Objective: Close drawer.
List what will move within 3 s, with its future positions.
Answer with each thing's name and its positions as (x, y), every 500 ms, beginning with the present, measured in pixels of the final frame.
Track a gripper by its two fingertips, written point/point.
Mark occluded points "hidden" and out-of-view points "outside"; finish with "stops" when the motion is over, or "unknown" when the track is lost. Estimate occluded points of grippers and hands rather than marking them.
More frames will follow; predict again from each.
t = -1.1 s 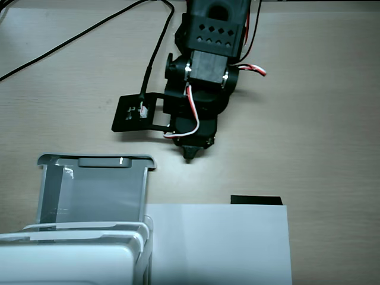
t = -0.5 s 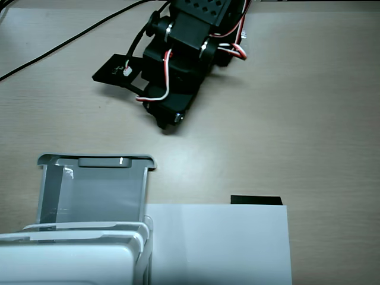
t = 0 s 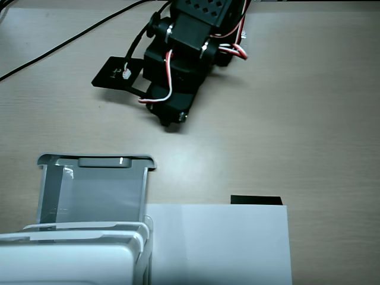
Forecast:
gray plastic drawer: (93, 195) (93, 195) (93, 195) (93, 200) (90, 227) (87, 251) (87, 256)
gripper: (169, 121)/(169, 121) (173, 117)/(173, 117) (167, 119)/(167, 119) (121, 148)/(121, 148) (121, 177)/(121, 177) (119, 212)/(119, 212) (127, 183)/(127, 183)

